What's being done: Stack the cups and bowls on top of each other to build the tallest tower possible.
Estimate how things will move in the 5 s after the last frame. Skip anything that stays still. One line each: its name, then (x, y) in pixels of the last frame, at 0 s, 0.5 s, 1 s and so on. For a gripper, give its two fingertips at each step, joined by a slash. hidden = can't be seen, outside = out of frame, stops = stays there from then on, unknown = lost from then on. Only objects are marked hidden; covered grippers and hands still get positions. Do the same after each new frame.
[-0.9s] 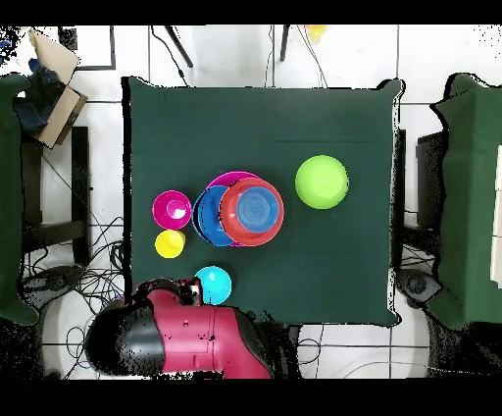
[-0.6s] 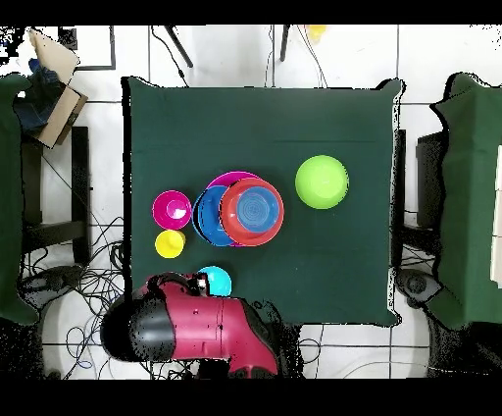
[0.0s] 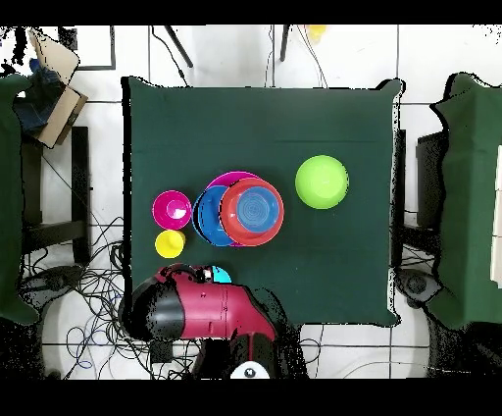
robot gripper: (192, 280)/(211, 280) (197, 276)/(216, 276) (195, 277)/(213, 277) (190, 276)/(209, 276) (189, 272)/(208, 272) (196, 268)/(215, 268) (211, 262)/(230, 264) (206, 263)/(225, 265) (203, 264)/(222, 266) stops

